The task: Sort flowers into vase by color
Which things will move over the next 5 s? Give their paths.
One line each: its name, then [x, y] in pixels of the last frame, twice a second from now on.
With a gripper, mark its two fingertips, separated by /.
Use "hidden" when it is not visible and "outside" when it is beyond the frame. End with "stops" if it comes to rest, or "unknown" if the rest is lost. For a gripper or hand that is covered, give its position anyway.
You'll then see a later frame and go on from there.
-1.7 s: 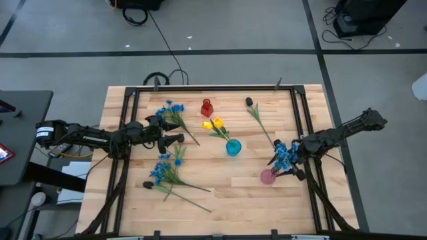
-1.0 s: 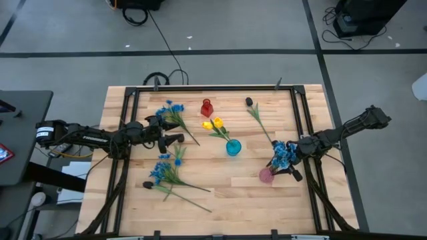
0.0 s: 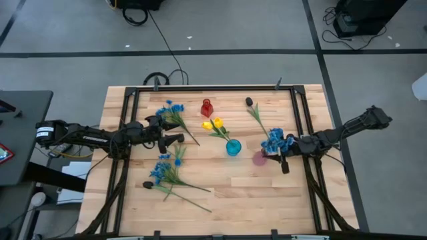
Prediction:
pink vase: [260, 158] [256, 145] [252, 134] [249, 132] [244, 127] [239, 123] [237, 121] [235, 121] stops
light blue flower bunch: [275, 143] [263, 129] [253, 117] [248, 115] [241, 109] [235, 104] [234, 103] [235, 102] [236, 101] [232, 102] [232, 102]
robot's right gripper: [262, 155]/[261, 149] [256, 138]/[257, 132] [252, 129]/[253, 124] [249, 125]/[250, 120] [241, 120]/[243, 114] [237, 115]/[239, 110] [230, 113]/[232, 108] [233, 112]/[235, 107] [237, 120]/[239, 112] [246, 118]/[252, 112] [253, 124]/[258, 119]

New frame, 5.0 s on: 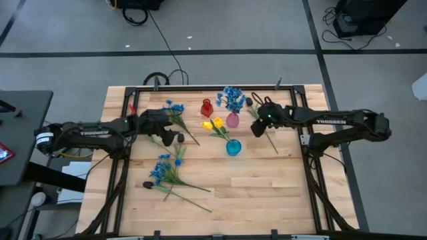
black tulip: [176, 162] [176, 162] [176, 162] [176, 161] [176, 155] [176, 149] [178, 136] [181, 123] [186, 113] [191, 104] [195, 95]
black tulip: [171, 193] [171, 193] [171, 193] [170, 192] [166, 187] [161, 181] [157, 173] [156, 169] stops
blue cornflower bunch: [170, 174] [170, 174] [170, 174] [170, 173] [166, 169] [163, 164] [162, 157] [162, 153] stops
robot's left gripper: [173, 124]/[179, 133] [176, 127]/[180, 135] [176, 144]/[180, 149] [180, 142]/[185, 147] [181, 141]/[184, 145] [183, 142]/[184, 143] [187, 127]/[187, 128] [188, 113]/[189, 114] [193, 106]/[193, 107] [195, 101]/[195, 102] [197, 91]/[197, 93]
robot's right gripper: [253, 124]/[258, 119] [247, 136]/[251, 131] [248, 139]/[251, 133] [248, 141]/[251, 134] [248, 143]/[250, 135] [247, 142]/[250, 136] [247, 136]/[251, 130] [247, 132]/[252, 126] [249, 122]/[254, 117] [248, 120]/[253, 115] [248, 117]/[253, 112]

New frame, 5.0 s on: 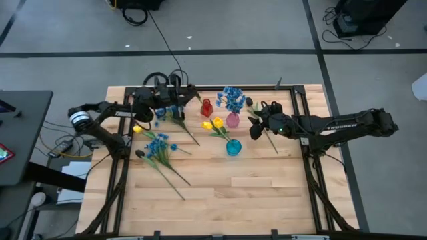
black tulip: [195, 95] [195, 86] [196, 83] [199, 86] [203, 89] [209, 94] [215, 97] stops
black tulip: [259, 120] [259, 120] [259, 120] [259, 120] [259, 120] [259, 120] [259, 120] [259, 120] [259, 120] [258, 118] [257, 101]
robot's left gripper: [197, 91]/[197, 93] [194, 80]/[194, 81] [193, 75]/[193, 76] [199, 77]/[199, 79] [205, 84]/[205, 85] [206, 88]/[206, 90] [201, 83]/[200, 89] [198, 88]/[201, 95] [189, 89]/[191, 96] [190, 92]/[191, 99] [187, 89]/[189, 97]
robot's right gripper: [248, 117]/[253, 112] [246, 117]/[251, 111] [246, 116]/[251, 111] [246, 116]/[251, 111] [246, 117]/[251, 111] [246, 117]/[251, 111] [250, 121]/[255, 116] [258, 125]/[263, 121] [259, 127]/[263, 124] [262, 125]/[262, 125] [257, 108]/[257, 107]

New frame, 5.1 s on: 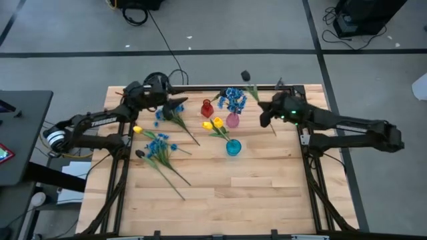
black tulip: [256, 97] [250, 106] [238, 127] [227, 151] [218, 159] [212, 155] [210, 151] [211, 151] [212, 151] [201, 144] [191, 130]
robot's left gripper: [187, 92]/[188, 100] [194, 129]/[192, 138] [196, 151]/[193, 160] [201, 157]/[199, 167] [203, 151]/[202, 162] [211, 147]/[210, 158] [212, 146]/[212, 152] [212, 148]/[212, 149] [212, 148]/[212, 149] [207, 143]/[207, 144] [189, 134]/[189, 135]
robot's right gripper: [259, 102]/[259, 102] [253, 111]/[254, 110] [239, 136]/[239, 135] [230, 157]/[230, 157] [220, 166]/[220, 165] [213, 160]/[213, 159] [211, 158]/[212, 158] [211, 158]/[212, 156] [211, 160]/[212, 153] [218, 159]/[218, 148] [230, 151]/[230, 139]

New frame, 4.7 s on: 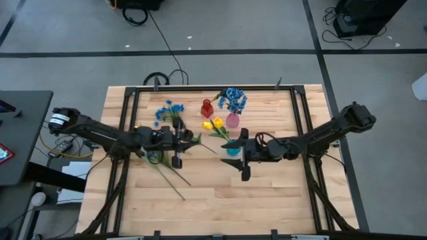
black tulip: [195, 141] [188, 123] [181, 105] [184, 91] [184, 85] [189, 86] [195, 89] [201, 89] stops
robot's left gripper: [200, 140]/[200, 141] [184, 123]/[184, 124] [181, 102]/[182, 103] [185, 87]/[185, 88] [184, 82]/[184, 82] [185, 84]/[185, 84] [197, 87]/[197, 87] [203, 90]/[203, 91] [199, 85]/[202, 92] [192, 91]/[196, 99] [195, 110]/[198, 119]
robot's right gripper: [222, 160]/[222, 147] [238, 137]/[239, 125] [248, 126]/[250, 115] [261, 113]/[264, 103] [261, 112]/[263, 102] [261, 110]/[264, 100] [258, 111]/[261, 102] [258, 112]/[261, 102] [258, 112]/[261, 102] [257, 113]/[260, 103] [254, 122]/[256, 113]

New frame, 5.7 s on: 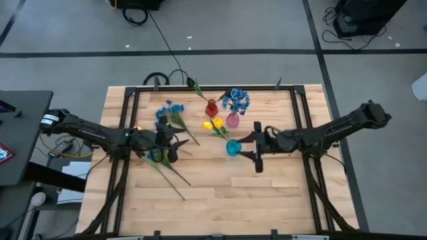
blue cornflower bunch: [162, 153] [162, 153] [162, 153] [162, 153] [162, 153] [165, 152] [169, 151] [172, 151] stops
yellow tulip: [157, 139] [157, 139] [157, 139] [157, 139] [157, 139] [160, 137] [165, 134] [169, 131] stops
robot's left gripper: [186, 131]/[189, 140] [178, 156]/[182, 163] [174, 152]/[180, 152] [175, 150]/[182, 148] [175, 148]/[177, 147] [187, 150]/[187, 150] [189, 150]/[190, 150] [188, 147]/[193, 150] [188, 170]/[189, 179] [184, 165]/[183, 173] [183, 167]/[183, 169]
robot's right gripper: [235, 154]/[235, 144] [230, 161]/[230, 151] [232, 154]/[232, 145] [240, 164]/[239, 155] [238, 177]/[235, 167] [238, 179]/[235, 169] [237, 179]/[234, 169] [235, 175]/[234, 166] stops

